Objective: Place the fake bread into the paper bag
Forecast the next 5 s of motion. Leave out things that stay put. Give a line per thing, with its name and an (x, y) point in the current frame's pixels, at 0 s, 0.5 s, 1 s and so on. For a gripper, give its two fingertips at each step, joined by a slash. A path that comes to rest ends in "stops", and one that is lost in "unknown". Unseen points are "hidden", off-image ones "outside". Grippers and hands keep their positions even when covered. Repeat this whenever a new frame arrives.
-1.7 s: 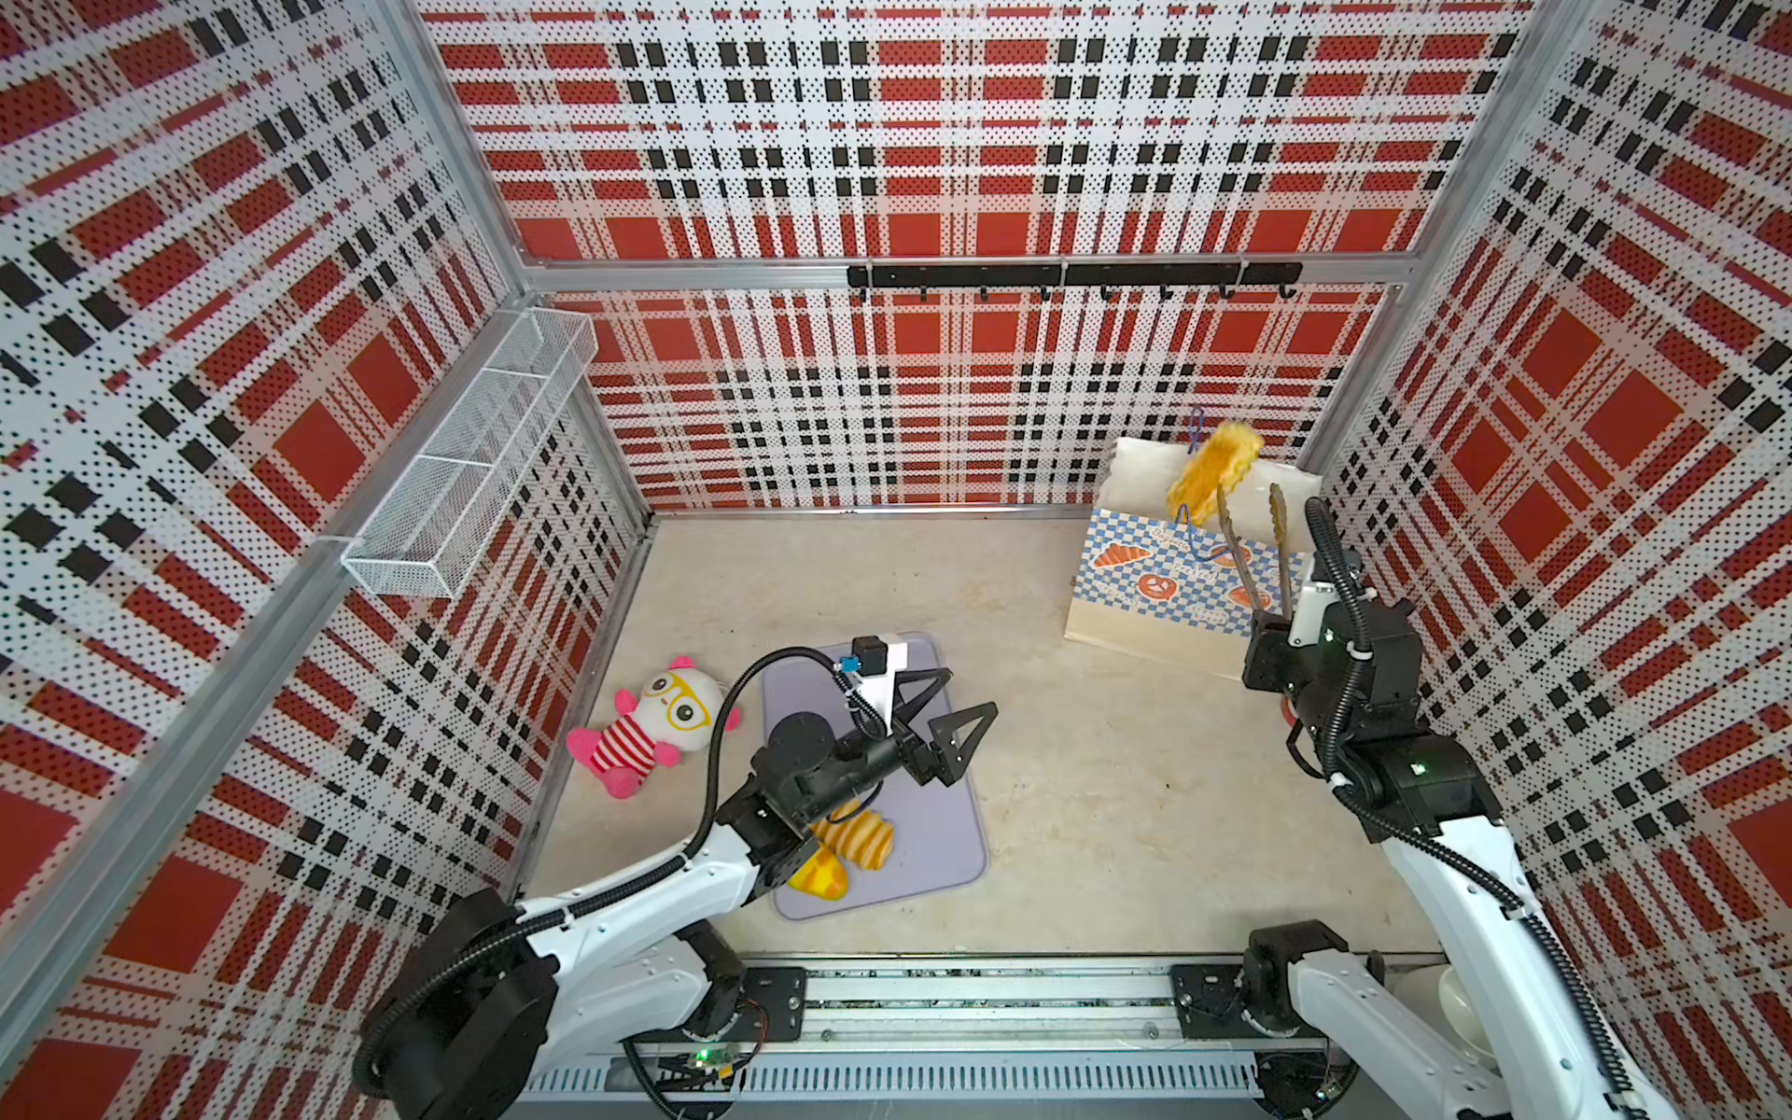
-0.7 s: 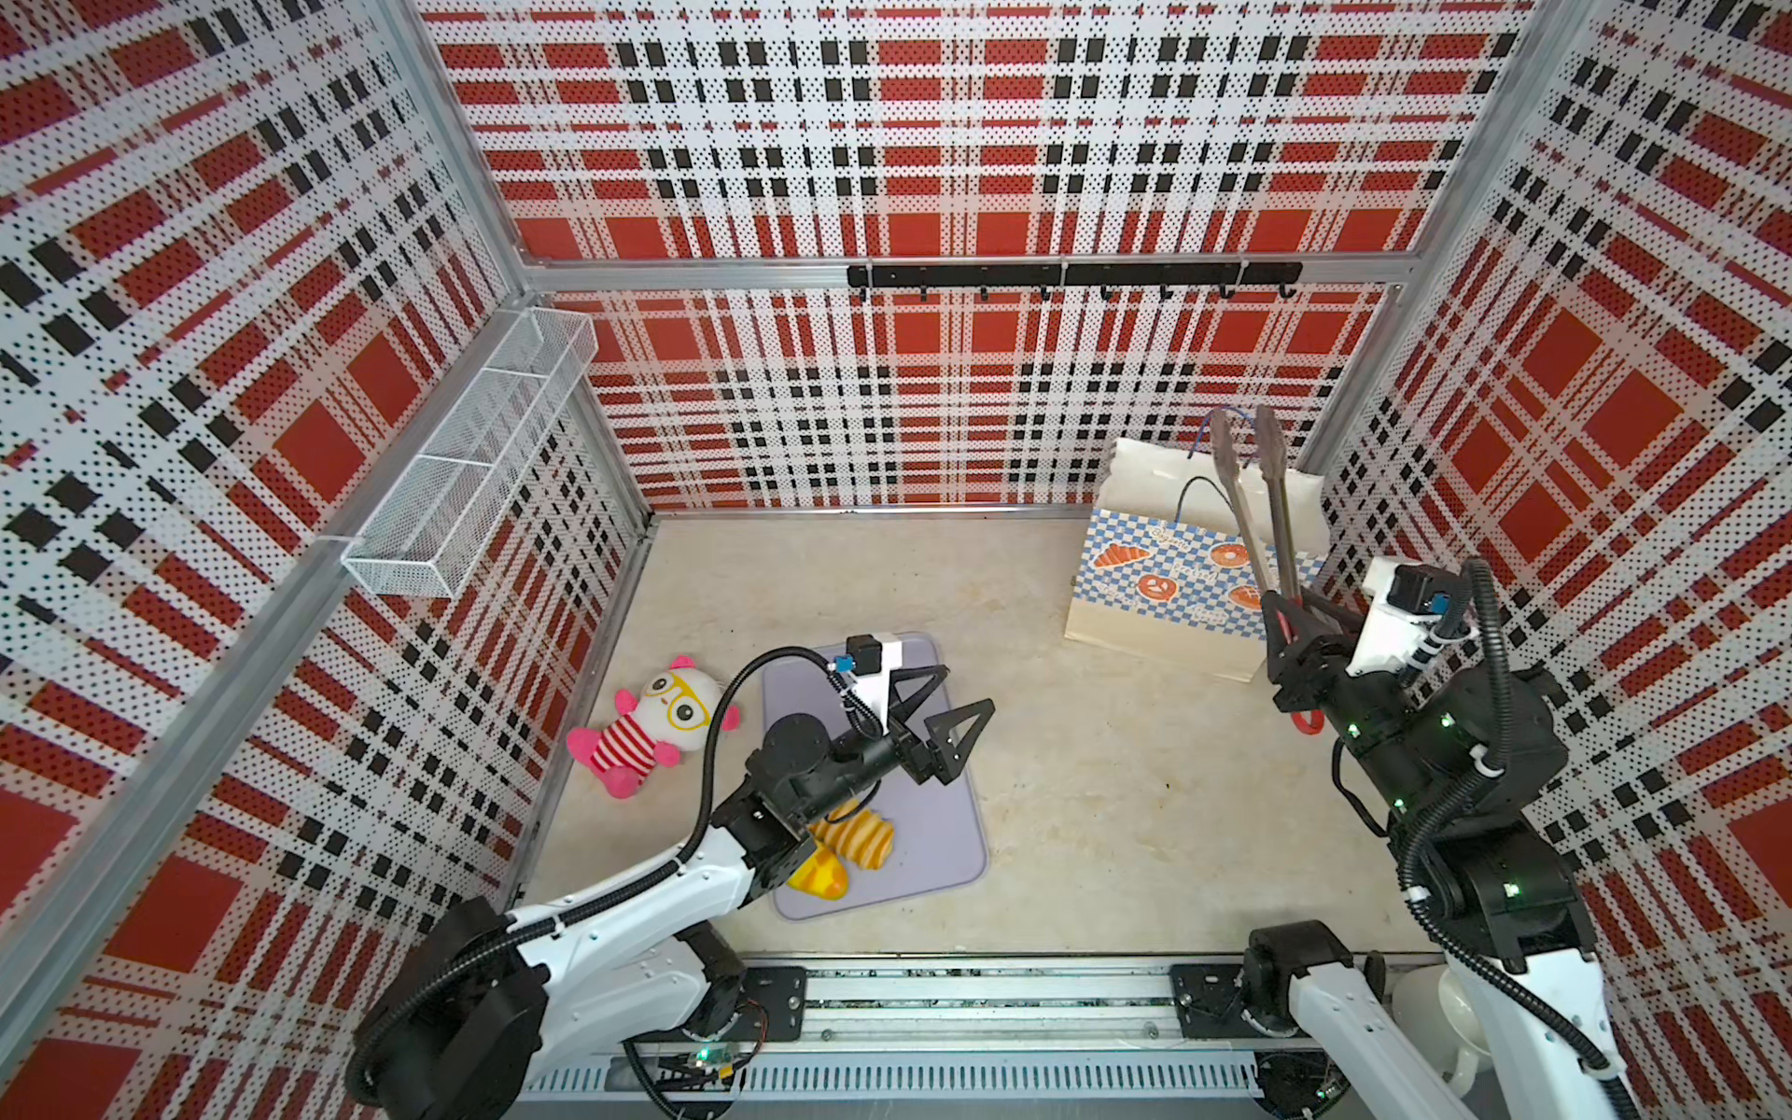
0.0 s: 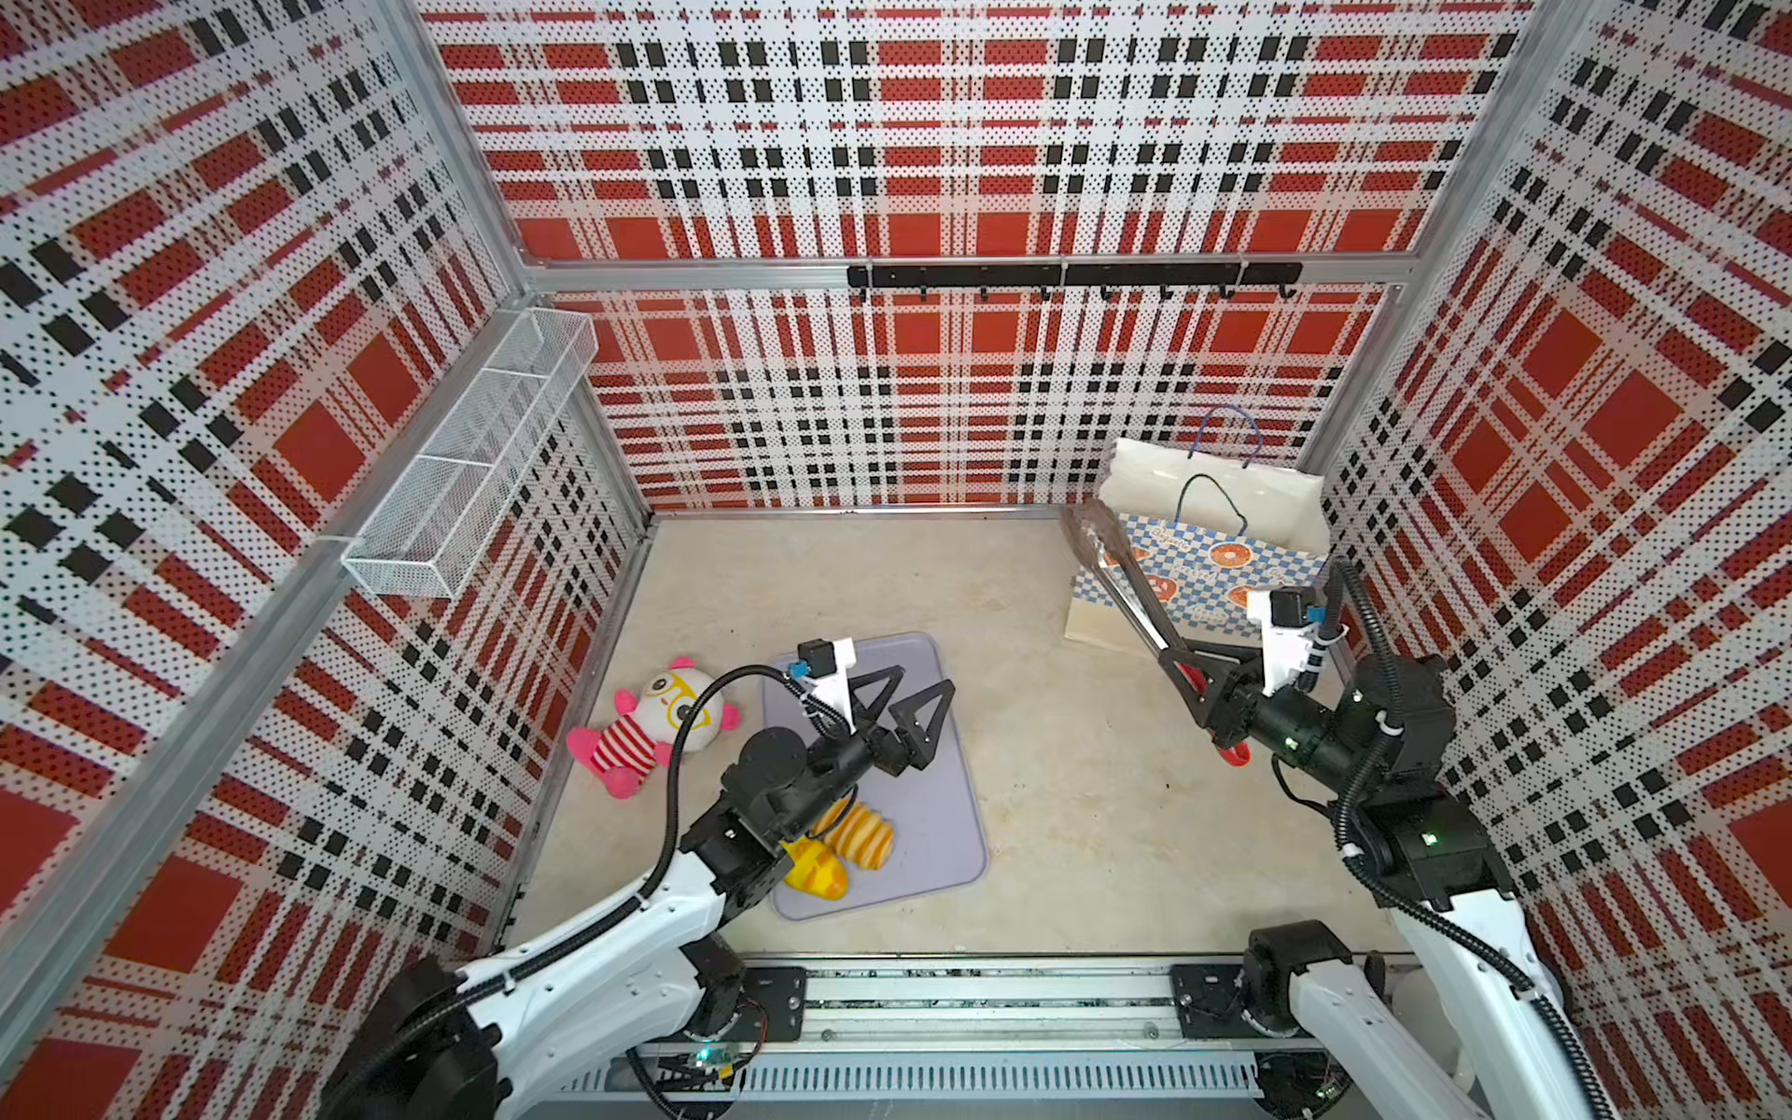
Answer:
striped bread roll: (851, 832) (851, 832) (851, 832) (851, 832) (851, 832) (850, 832) (848, 832) (863, 791) (911, 696) (999, 557) (1095, 449)
red-handled metal tongs: (1159, 630) (1082, 705) (1022, 764) (990, 805) (969, 826) (952, 836) (948, 837) (959, 814) (1010, 754) (1091, 655) (1169, 566)
robot's left gripper: (899, 669)/(950, 684) (850, 716)/(899, 707) (824, 753)/(878, 730) (802, 779)/(857, 750) (790, 793)/(849, 763) (789, 795)/(849, 766) (791, 796)/(851, 767) (799, 795)/(858, 767) (811, 739)/(867, 724) (836, 662)/(887, 656) (880, 618)/(928, 613)
robot's right gripper: (1163, 652)/(1181, 645) (1088, 720)/(1106, 712) (1028, 784)/(1045, 769) (998, 826)/(1014, 808) (973, 843)/(989, 824) (959, 850)/(975, 832) (950, 857)/(965, 839) (964, 828)/(972, 820) (1021, 778)/(1031, 768) (1104, 675)/(1119, 667) (1182, 598)/(1201, 589)

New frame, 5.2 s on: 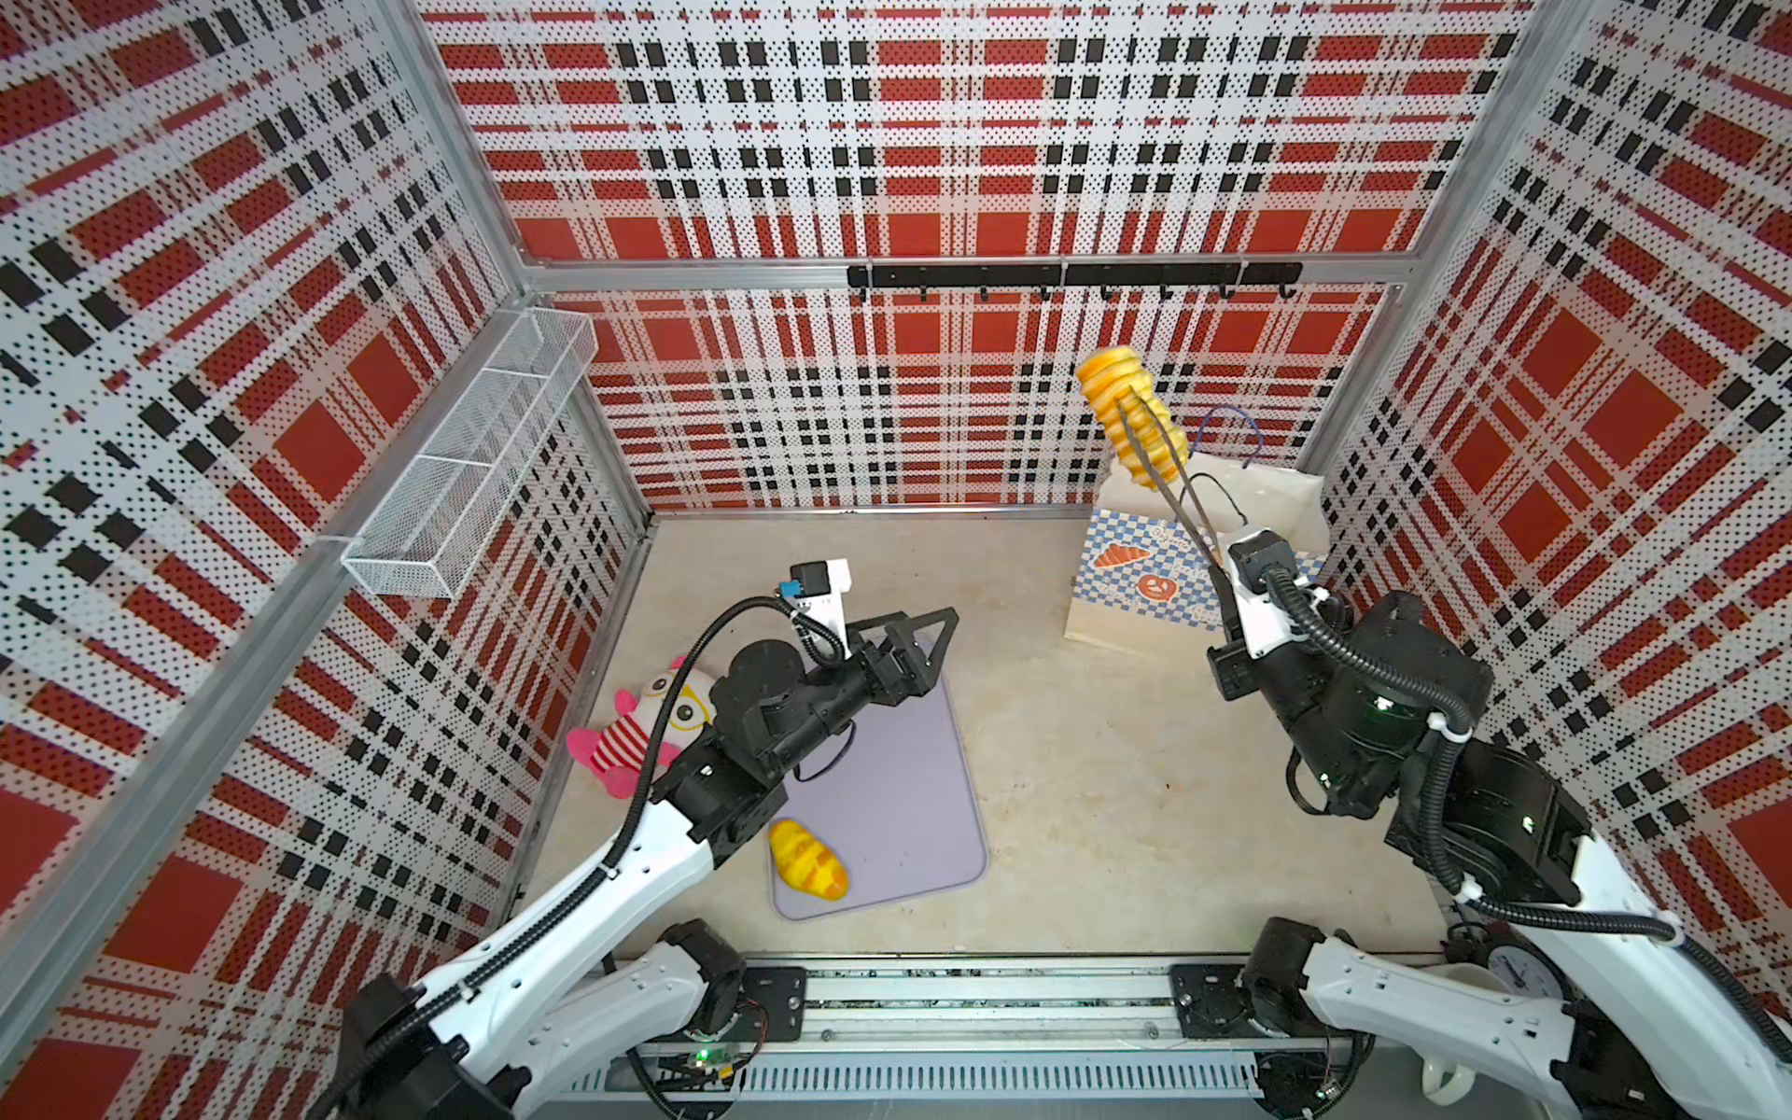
striped bread roll: (1131, 417) (1201, 384) (1187, 422) (1182, 444) (1179, 462) hidden hidden hidden hidden hidden hidden
red-handled metal tongs: (1198, 538) (1254, 487) (1244, 515) (1240, 530) (1238, 538) (1235, 540) (1194, 529) (1128, 603) (1067, 686) (1008, 767) (995, 813)
robot's left gripper: (904, 617)/(954, 615) (938, 613)/(989, 623) (944, 614)/(995, 627) (951, 617)/(1001, 631) (955, 621)/(1005, 634) (956, 626)/(1008, 637) (908, 629)/(960, 636) (829, 678)/(890, 671) (785, 739)/(848, 725) (782, 756)/(845, 739) (784, 757)/(847, 738)
robot's right gripper: (1212, 569)/(1229, 562) (1270, 507)/(1283, 500) (1252, 526)/(1261, 518) (1253, 529)/(1267, 517) (1242, 537)/(1263, 518) (1241, 535)/(1264, 515) (1203, 536)/(1227, 520) (1134, 615)/(1150, 606) (1067, 729)/(1081, 717) (1020, 783)/(1033, 769) (996, 780)/(1008, 767)

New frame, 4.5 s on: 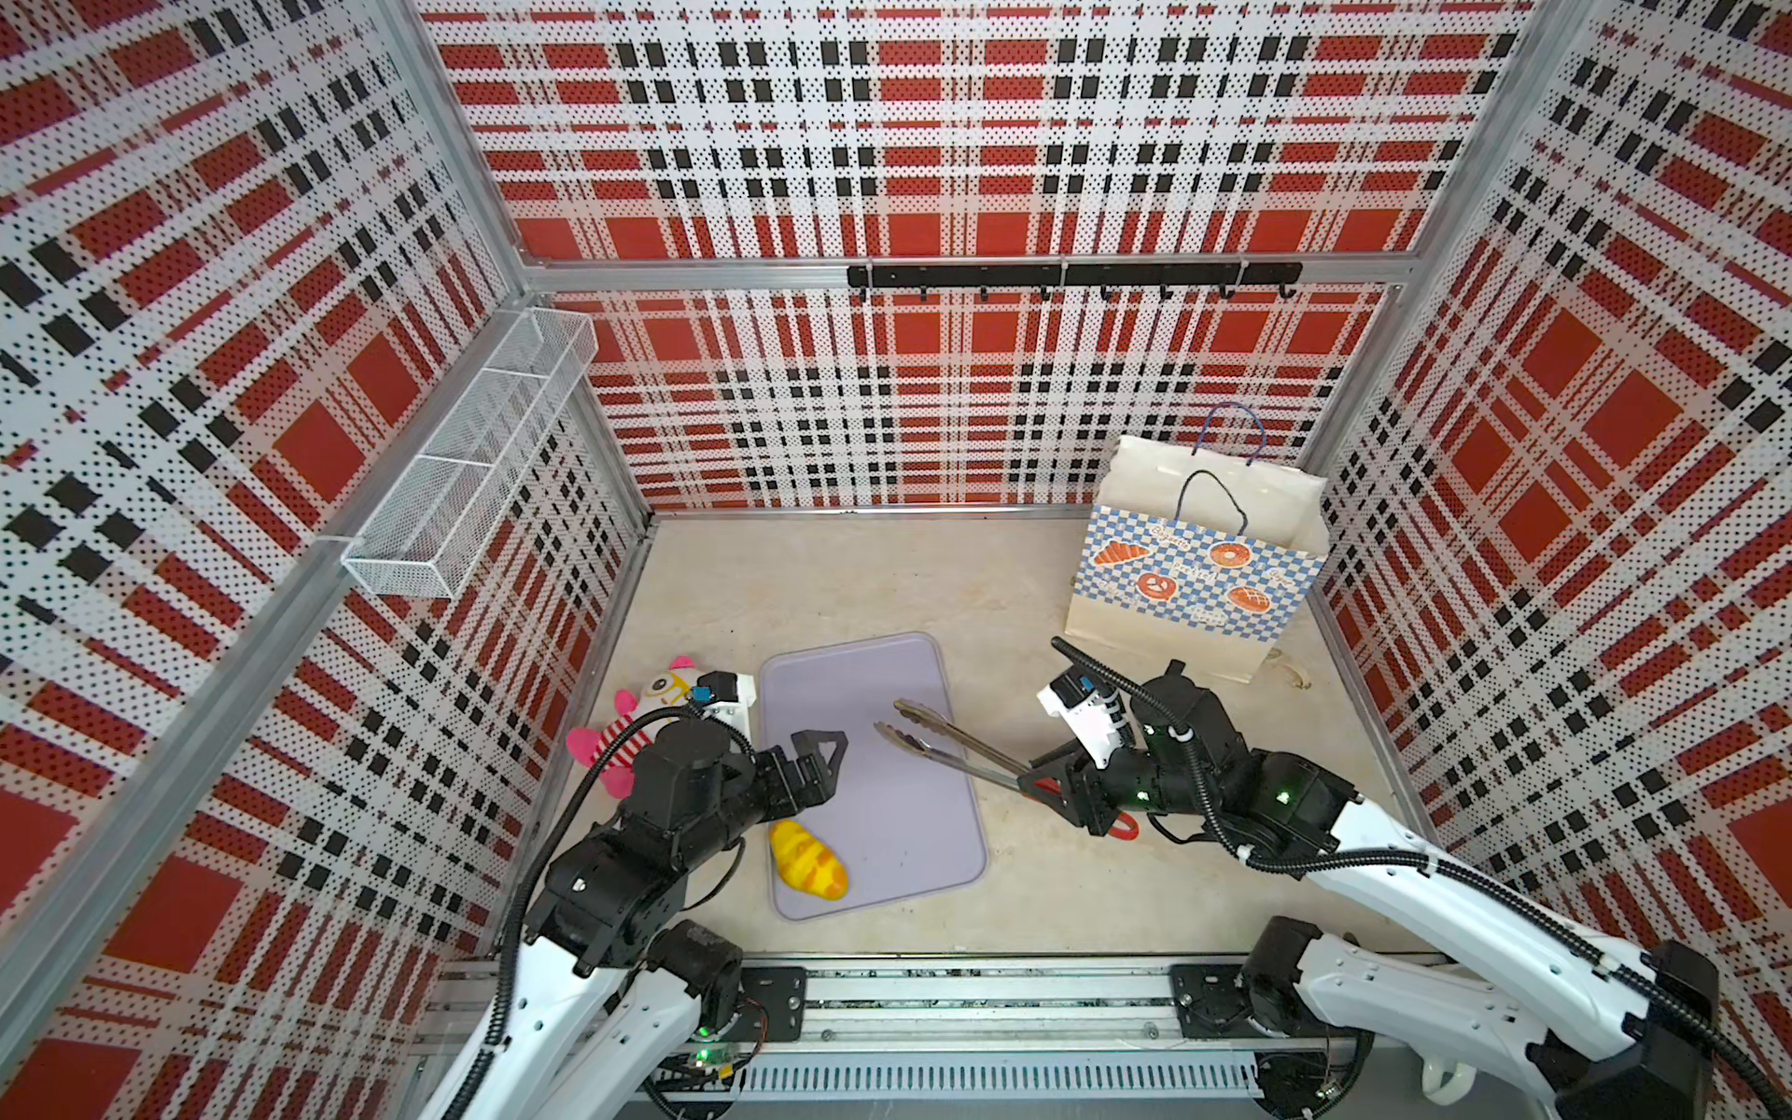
red-handled metal tongs: (1008, 767) (995, 813) (982, 858) (952, 890) (946, 893) (955, 896) (972, 800) (979, 745) (983, 718) (985, 719) (969, 711)
robot's left gripper: (782, 756)/(845, 739) (784, 757)/(847, 738) (787, 758)/(851, 738) (785, 757)/(850, 738) (789, 759)/(853, 739) (791, 762)/(855, 744) (801, 748)/(861, 733) (911, 753)/(957, 761) (942, 710)/(990, 712) (962, 694)/(978, 693) (953, 680)/(965, 679)
robot's right gripper: (1020, 783)/(1033, 769) (996, 780)/(1008, 767) (967, 836)/(975, 825) (958, 823)/(976, 806) (964, 858)/(990, 836) (947, 861)/(958, 854) (967, 784)/(970, 783) (993, 695)/(995, 694) (990, 685)/(992, 684) (990, 696)/(991, 695) (999, 714)/(1030, 699)

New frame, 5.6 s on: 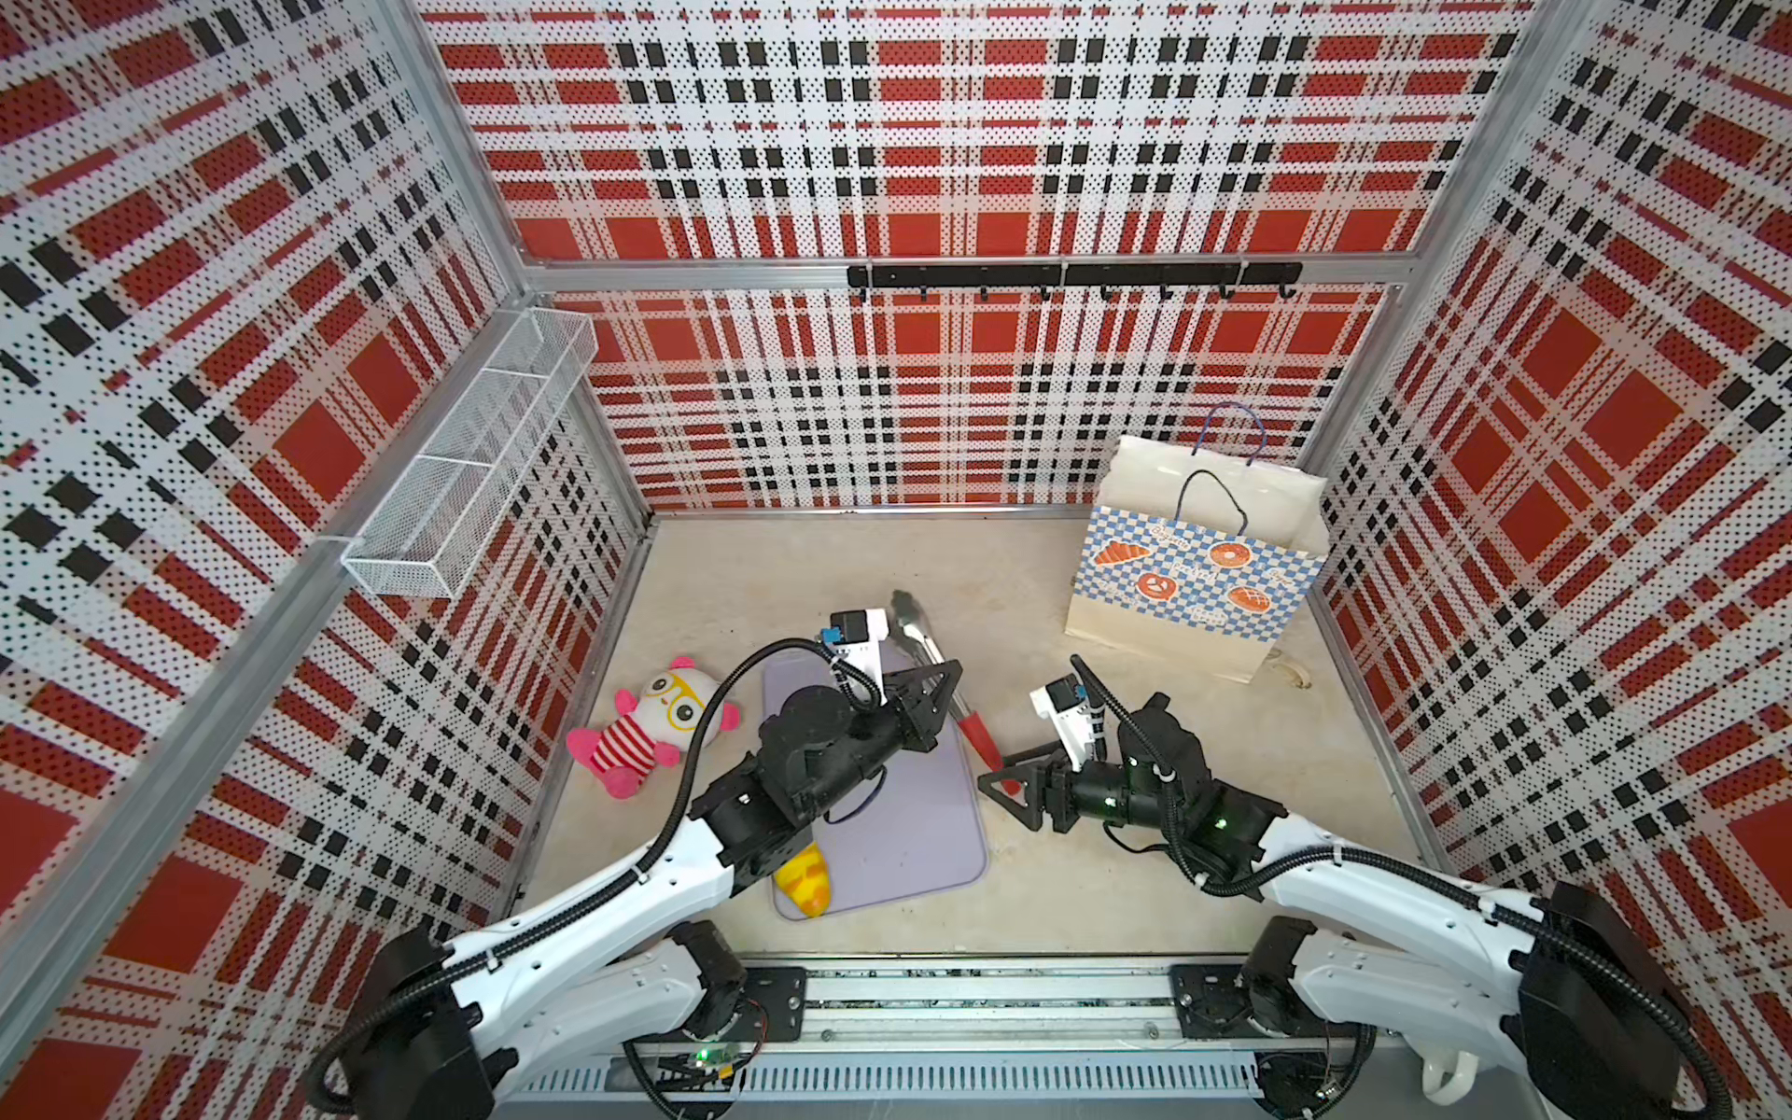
red-handled metal tongs: (958, 703) (994, 689) (1016, 680) (1013, 669) (1004, 660) (1002, 652) (1011, 664) (1015, 697) (985, 764) (964, 816) (945, 847)
robot's left gripper: (951, 664)/(957, 664) (916, 677)/(957, 671) (874, 721)/(923, 709) (867, 723)/(915, 711) (860, 718)/(909, 707) (852, 721)/(901, 709) (841, 718)/(893, 706) (818, 738)/(877, 723) (792, 763)/(857, 743) (767, 779)/(835, 757) (751, 789)/(817, 762)
robot's right gripper: (980, 783)/(1003, 765) (988, 756)/(1027, 736) (990, 738)/(1035, 724) (980, 705)/(1021, 700) (988, 684)/(1012, 679) (985, 667)/(1012, 663) (1019, 679)/(1029, 677) (1026, 720)/(1037, 715) (1001, 789)/(1012, 780) (986, 846)/(995, 836) (967, 874)/(975, 863)

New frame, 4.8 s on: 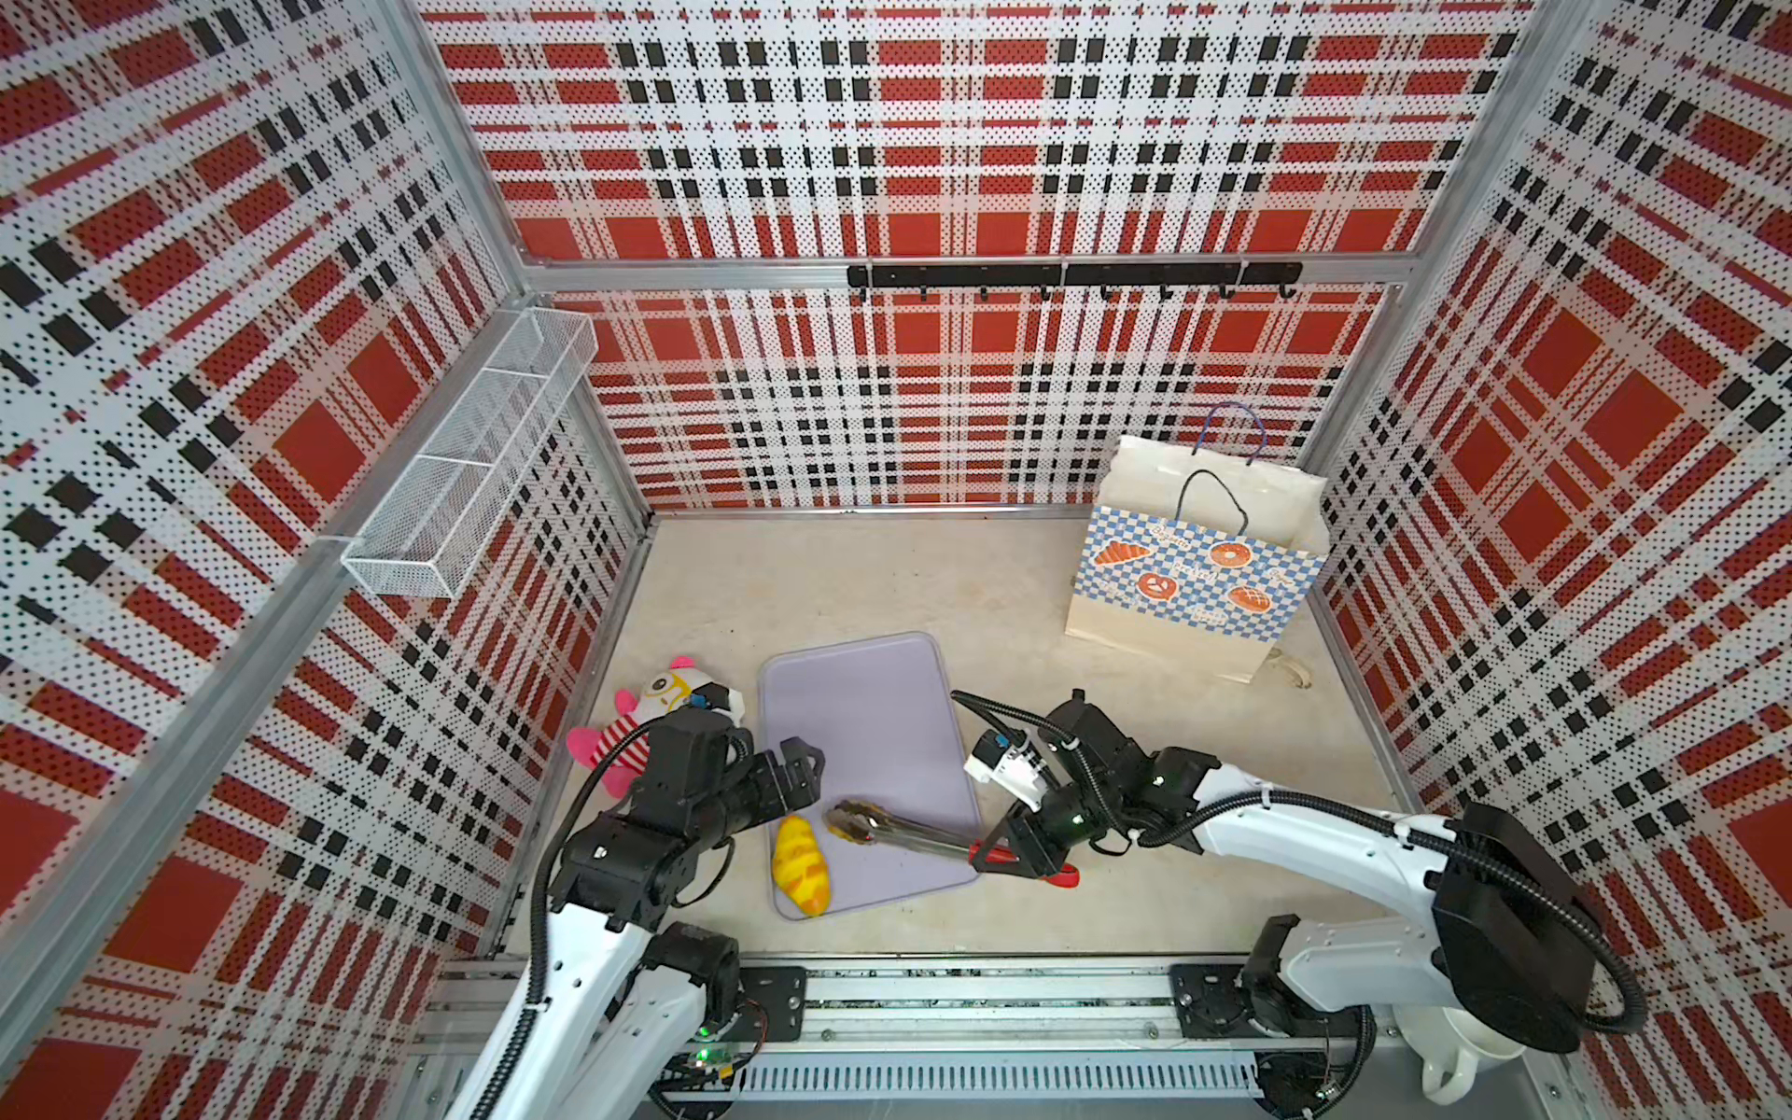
yellow croissant: (801, 865) (801, 865) (801, 865) (801, 865) (801, 865) (801, 865) (846, 778) (943, 601) (1071, 451) (1137, 459) (1165, 465)
red-handled metal tongs: (952, 843) (938, 851) (920, 856) (916, 849) (921, 855) (917, 864) (963, 808) (1050, 683) (1148, 576) (1188, 565) (1206, 560)
robot's left gripper: (755, 783)/(822, 758) (753, 792)/(819, 765) (754, 794)/(820, 767) (755, 794)/(820, 767) (755, 794)/(820, 767) (756, 794)/(821, 768) (770, 793)/(833, 768) (817, 700)/(863, 689) (903, 651)/(945, 664) (924, 634)/(965, 651) (925, 632)/(966, 652)
robot's right gripper: (975, 867)/(983, 856) (958, 878)/(967, 866) (936, 879)/(946, 867) (942, 871)/(953, 856) (943, 885)/(955, 870) (938, 893)/(948, 879) (976, 832)/(983, 826) (1066, 714)/(1075, 708) (1154, 610)/(1170, 606) (1213, 580)/(1230, 580) (1202, 587)/(1229, 586)

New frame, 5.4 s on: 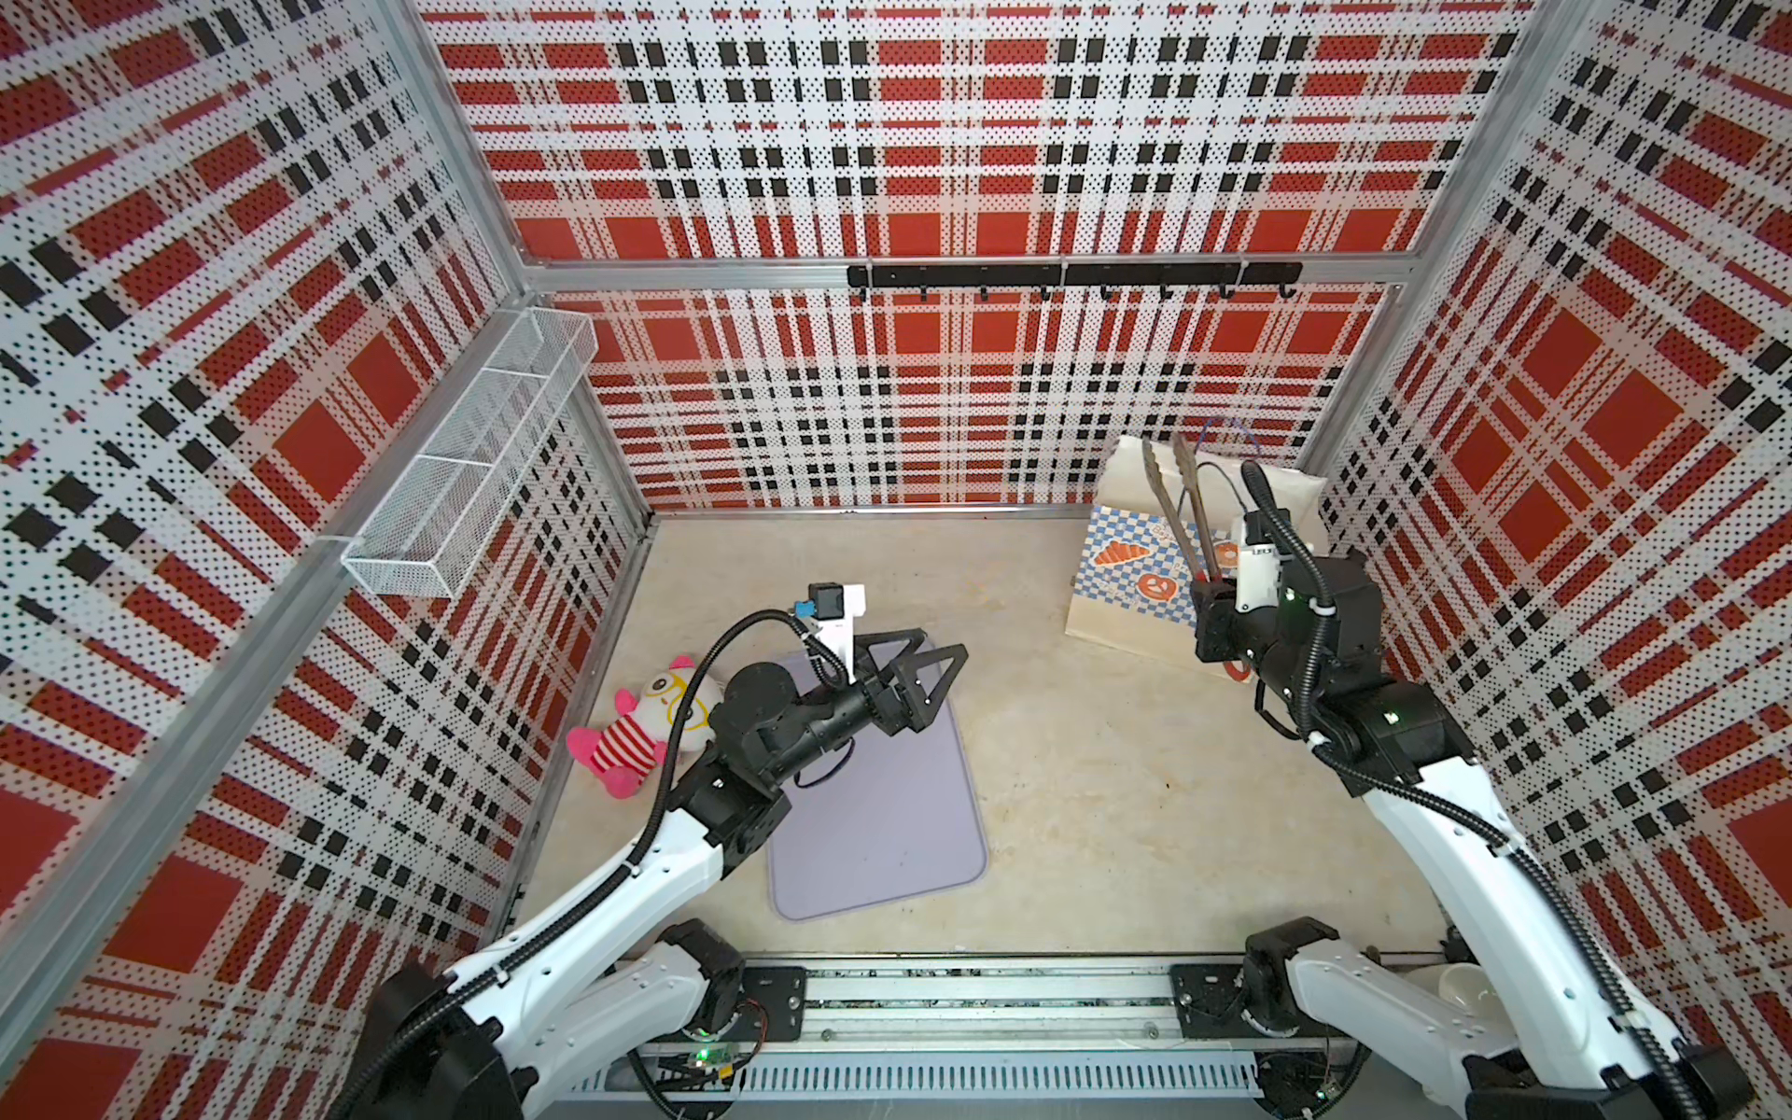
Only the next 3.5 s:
red-handled metal tongs: (1201, 557) (1039, 647) (1033, 708) (1025, 725) stops
robot's left gripper: (921, 633)/(963, 651) (842, 655)/(890, 651) (820, 695)/(872, 682) (799, 699)/(856, 680) (668, 726)/(739, 688) (648, 707)/(722, 676) (674, 669)/(747, 648) (680, 660)/(753, 643)
robot's right gripper: (1194, 585)/(1219, 584) (1045, 677)/(1062, 669) (1028, 732)/(1046, 726) (1023, 738)/(1066, 728) (1198, 681)/(1275, 697) (1168, 671)/(1242, 671) (1162, 665)/(1234, 663) (1168, 646)/(1240, 648)

